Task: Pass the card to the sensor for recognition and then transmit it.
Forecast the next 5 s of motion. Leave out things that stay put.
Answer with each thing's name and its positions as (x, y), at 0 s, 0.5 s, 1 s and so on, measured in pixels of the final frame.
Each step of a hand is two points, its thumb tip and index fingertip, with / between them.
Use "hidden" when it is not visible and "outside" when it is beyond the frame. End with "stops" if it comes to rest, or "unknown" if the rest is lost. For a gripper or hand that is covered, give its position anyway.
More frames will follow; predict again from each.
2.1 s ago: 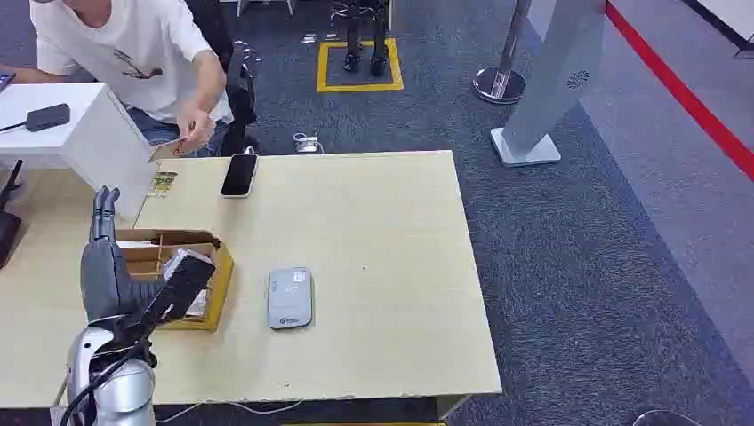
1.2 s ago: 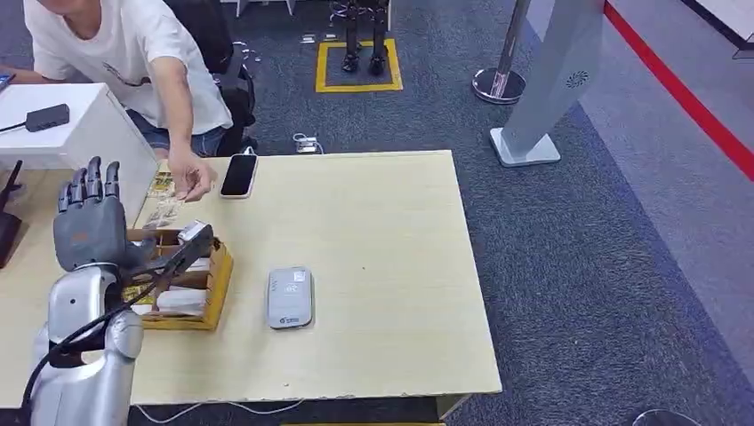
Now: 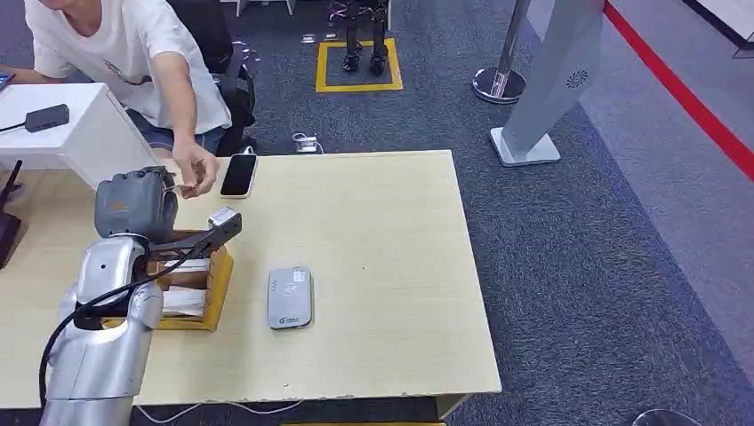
pale printed card: (177, 188) (176, 185) hidden hidden hidden (262, 282) (264, 281) (270, 280) (276, 290) (283, 299) (279, 301)
robot hand: (170, 193)/(165, 181) (171, 193)/(166, 180) (225, 221)/(223, 208) (280, 249)/(281, 237) (288, 272)/(288, 260) (262, 287)/(260, 274) (264, 286)/(264, 274) (270, 285)/(269, 273) (275, 294)/(275, 283) (280, 304)/(280, 292) (276, 305)/(276, 294)
human hand on the right: (190, 184)/(190, 194) (167, 165)/(172, 179) (166, 167)/(169, 181) stops

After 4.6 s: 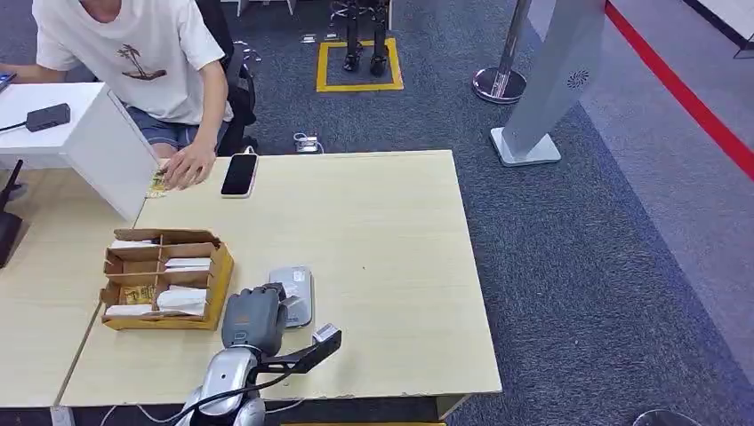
pale printed card: (284, 301) (277, 300) (251, 270) (211, 219) (172, 168) (150, 160) (127, 152) (156, 163) (179, 172) hidden (157, 180)
robot hand: (282, 306)/(282, 294) (275, 305)/(274, 293) (248, 275)/(246, 263) (208, 227)/(204, 214) (167, 178)/(163, 165) (145, 170)/(140, 157) (123, 162)/(117, 148) (152, 170)/(124, 123) (185, 186)/(147, 111) (222, 234)/(209, 158) (205, 283)/(205, 208)
human hand on the right: (161, 169)/(164, 184) (161, 169)/(164, 184) (161, 160)/(170, 178) (161, 144)/(180, 170) (161, 128)/(190, 161) (150, 136)/(162, 159) (139, 144)/(134, 157) (161, 154)/(164, 163) (176, 160)/(184, 168) (166, 155)/(167, 171) (160, 168)/(162, 182)

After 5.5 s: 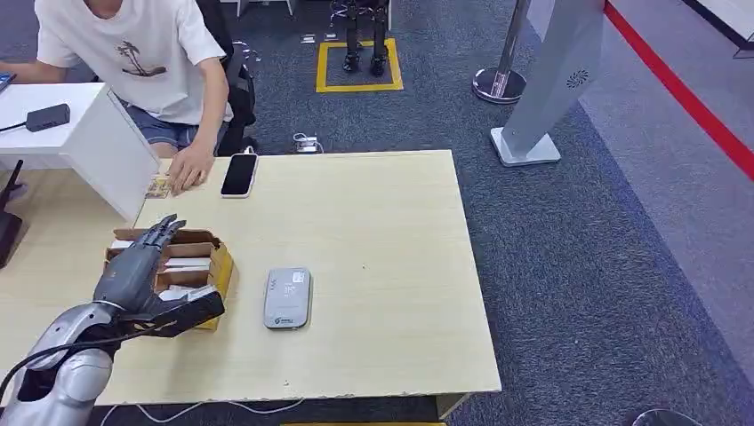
robot hand: (188, 295)/(185, 221) (188, 295)/(186, 219) (171, 306)/(182, 223) (129, 333)/(158, 247) (67, 372)/(106, 279) (120, 361)/(112, 284) (171, 358)/(155, 282) (174, 345)/(162, 272) (173, 335)/(165, 271) (166, 329)/(164, 284) (159, 323)/(162, 297)
human hand on the left: outside outside outside outside outside (101, 46)/(125, 66) (120, 71)/(127, 87) (125, 73)/(136, 91) (128, 75)/(142, 93) stops
human hand on the right: (170, 177)/(173, 192) (164, 179)/(167, 189) (166, 179)/(169, 188) (176, 173)/(181, 181) (166, 149)/(167, 158) (117, 58)/(95, 73) (121, 86)/(115, 96) (129, 88)/(123, 99) (134, 90)/(128, 102) stops

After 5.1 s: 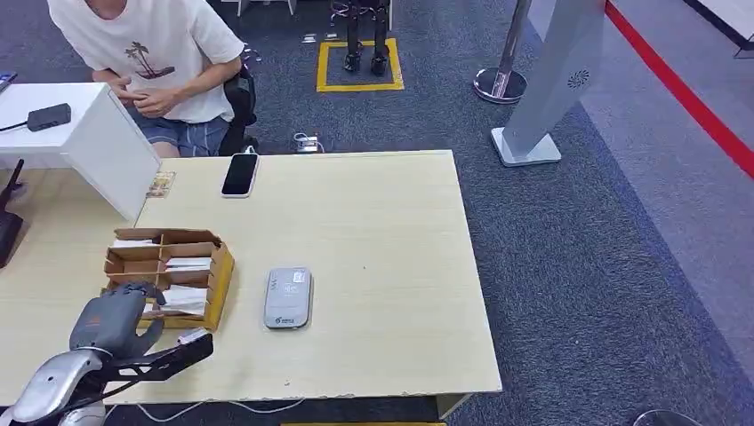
yellow printed card: (172, 313) (172, 307) (167, 285) (157, 244) (167, 195) (181, 164) (184, 156) (176, 162) (174, 174) (178, 186) (178, 186)
robot hand: (158, 321)/(161, 300) (155, 311)/(157, 301) (151, 291)/(151, 281) (142, 250)/(142, 240) (153, 202)/(153, 190) (172, 171)/(168, 158) (181, 167)/(169, 147) (197, 165)/(163, 124) (199, 188)/(155, 127) (177, 234)/(138, 155) (133, 255)/(47, 182)
human hand on the left: (130, 79)/(145, 96) (129, 79)/(143, 96) (127, 80)/(141, 96) (114, 78)/(138, 97) outside (31, 51)/(36, 74) outside outside outside outside outside
human hand on the right: (138, 92)/(132, 104) (136, 92)/(128, 103) (138, 92)/(132, 104) (152, 117)/(161, 130) (176, 151)/(182, 164) (195, 157)/(193, 168) (199, 147)/(196, 159) (186, 147)/(189, 163) (181, 159)/(187, 174) (184, 177)/(190, 187) (184, 177)/(190, 187)

